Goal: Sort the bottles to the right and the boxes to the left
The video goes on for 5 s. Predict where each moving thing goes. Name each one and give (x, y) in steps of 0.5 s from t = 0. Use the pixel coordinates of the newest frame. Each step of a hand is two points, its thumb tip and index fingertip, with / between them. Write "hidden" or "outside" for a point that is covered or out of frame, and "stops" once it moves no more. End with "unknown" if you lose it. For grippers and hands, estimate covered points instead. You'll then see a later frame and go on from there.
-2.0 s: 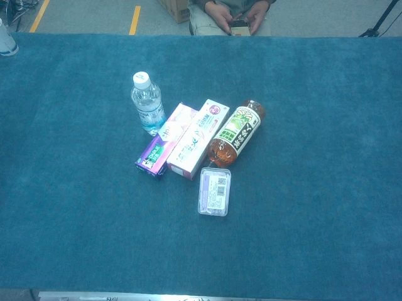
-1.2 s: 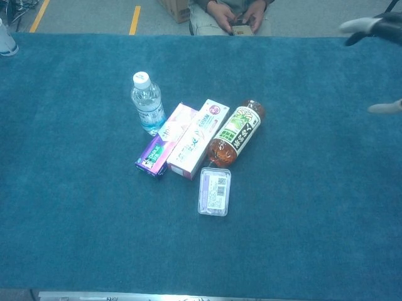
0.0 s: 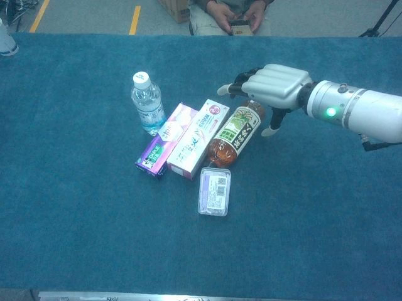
brown tea bottle: (236, 134) (236, 134) (239, 135) (242, 139) (250, 135) (262, 119) (275, 106) (273, 107) stops
right robot hand: (263, 134)/(219, 93) (257, 141)/(215, 104) (264, 140)/(232, 110) (266, 149)/(232, 120) (272, 145)/(244, 118) (282, 128)/(261, 102) (295, 115)/(276, 87) (295, 115)/(269, 83) (276, 119)/(234, 85) (248, 125)/(207, 87) (219, 119)/(177, 70)
human hand on the right: (245, 18)/(252, 31) (246, 18)/(252, 31) (246, 19)/(252, 31) (247, 23)/(254, 29) (247, 23)/(255, 30) (248, 23)/(255, 30) (251, 23)/(256, 30) (247, 21)/(254, 31) (249, 21)/(254, 31) (246, 19)/(253, 32) (244, 18)/(252, 31)

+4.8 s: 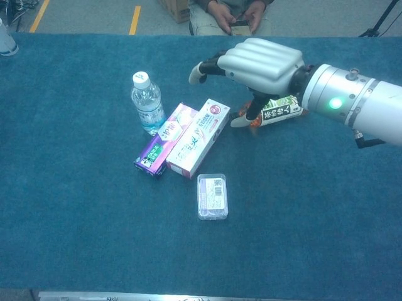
clear water bottle: (148, 105) (148, 105) (148, 105) (148, 105) (148, 107) (148, 102) (151, 86) (184, 69) (243, 83) (282, 109) (287, 121)
right robot hand: (232, 125)/(191, 83) (200, 109)/(156, 52) (170, 107)/(128, 46) (153, 114)/(118, 59) (144, 115)/(119, 80) (142, 108)/(127, 83) (143, 90)/(132, 68) (179, 74)/(164, 51) (241, 88)/(224, 66) (281, 114)/(264, 93) (286, 126)/(269, 107)

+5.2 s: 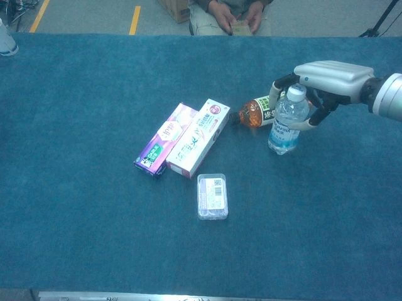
small clear plastic box: (212, 197) (212, 197) (212, 197) (212, 197) (212, 197) (212, 197) (212, 197) (212, 197) (205, 197) stops
right robot hand: (289, 126)/(272, 108) (298, 117)/(265, 78) (300, 98)/(267, 51) (272, 81)/(231, 23) (241, 129)/(191, 86) (247, 188)/(195, 163) (263, 206)/(216, 187) (254, 214)/(210, 197) (230, 206)/(188, 188) (210, 194)/(169, 169) (221, 172)/(171, 130)
human hand on the left: (235, 23)/(231, 33) (233, 23)/(231, 33) (232, 23)/(231, 33) (233, 21)/(232, 32) (236, 18)/(234, 29) (239, 17)/(231, 33) (239, 16)/(232, 33) (239, 16)/(231, 33) (239, 17)/(232, 33) (239, 17)/(232, 33) (237, 21)/(231, 33)
human hand on the right: (246, 22)/(253, 32) (246, 21)/(253, 32) (246, 21)/(252, 32) (250, 21)/(254, 31) (255, 23)/(259, 29) (250, 24)/(254, 32) (246, 24)/(254, 32) (247, 24)/(254, 32) (249, 25)/(254, 32) (250, 23)/(254, 32) (244, 17)/(252, 32)

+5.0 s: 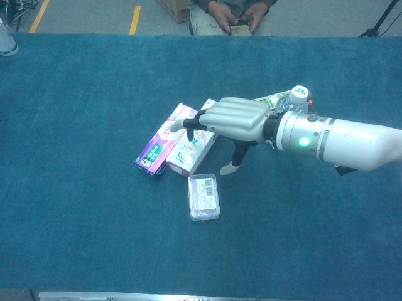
purple toothpaste box: (167, 139) (167, 139) (167, 139) (164, 137) (151, 125) stops
white toothpaste box: (199, 138) (199, 138) (199, 138) (194, 137) (182, 132) stops
right robot hand: (221, 172)/(171, 130) (212, 156)/(166, 112) (215, 151)/(170, 112) (204, 145)/(159, 105) (188, 137)/(139, 97) (178, 121)/(134, 58) (245, 78)/(208, 4) (330, 40)/(308, 0) (374, 24)/(358, 0) (384, 25)/(371, 0) (392, 26)/(377, 0)
left robot hand: outside outside outside outside outside outside outside (15, 100)/(33, 42) (71, 117)/(99, 65) (109, 142)/(135, 94) (124, 154)/(150, 107)

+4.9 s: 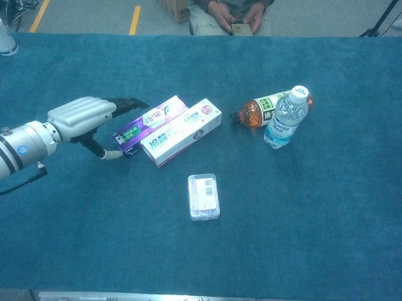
purple toothpaste box: (151, 125) (151, 125) (148, 121) (147, 118) (123, 117) (94, 124) (100, 128) stops
right robot hand: (392, 26)/(377, 0) outside outside (394, 24)/(379, 0) (389, 23)/(374, 0) (381, 23)/(367, 0) (384, 23)/(369, 0) (387, 23)/(373, 0) (391, 23)/(376, 0) stops
left robot hand: (122, 154)/(148, 107) (133, 156)/(158, 110) (124, 142)/(146, 97) (126, 138)/(141, 105) (103, 135)/(113, 110) (77, 140)/(87, 114) (93, 139)/(111, 97) (116, 145)/(141, 95) (141, 157)/(167, 109) (156, 163)/(182, 115) (163, 158)/(189, 109)

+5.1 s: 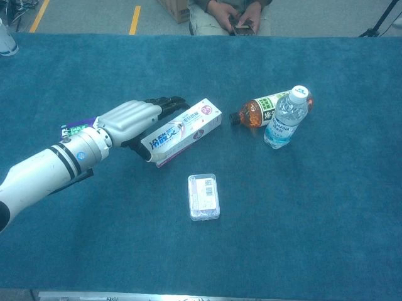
purple toothpaste box: (102, 129) (102, 129) (100, 128) (100, 128) (100, 128) (100, 128) (100, 128) (99, 127) (97, 126) (90, 124) (76, 123)
white toothpaste box: (182, 132) (180, 130) (178, 128) (178, 126) (177, 124) (176, 124) (175, 124) (172, 125) (164, 127) (147, 128) (128, 127)
left robot hand: (165, 156)/(190, 108) (161, 153)/(185, 106) (154, 147)/(173, 108) (155, 143)/(172, 115) (153, 140)/(171, 111) (154, 138)/(173, 109) (158, 136)/(176, 108) (154, 138)/(172, 110) (146, 139)/(163, 112) (127, 136)/(145, 112) (107, 136)/(124, 111)
human hand on the left: (239, 17)/(233, 32) (236, 16)/(232, 32) (242, 16)/(232, 34) (242, 16)/(232, 34) (242, 16)/(233, 34) (241, 15)/(233, 34) (239, 14)/(233, 31) (238, 18)/(235, 27) (239, 26)/(241, 32) (235, 18)/(239, 24) (231, 6)/(229, 12)
human hand on the right: (239, 24)/(255, 31) (246, 23)/(255, 32) (251, 22)/(255, 33) (250, 22)/(256, 32) (250, 22)/(256, 32) (247, 22)/(256, 32) (250, 20)/(259, 31) (264, 16)/(267, 29) (287, 21)/(276, 33) (284, 18)/(276, 30) (262, 10)/(265, 17)

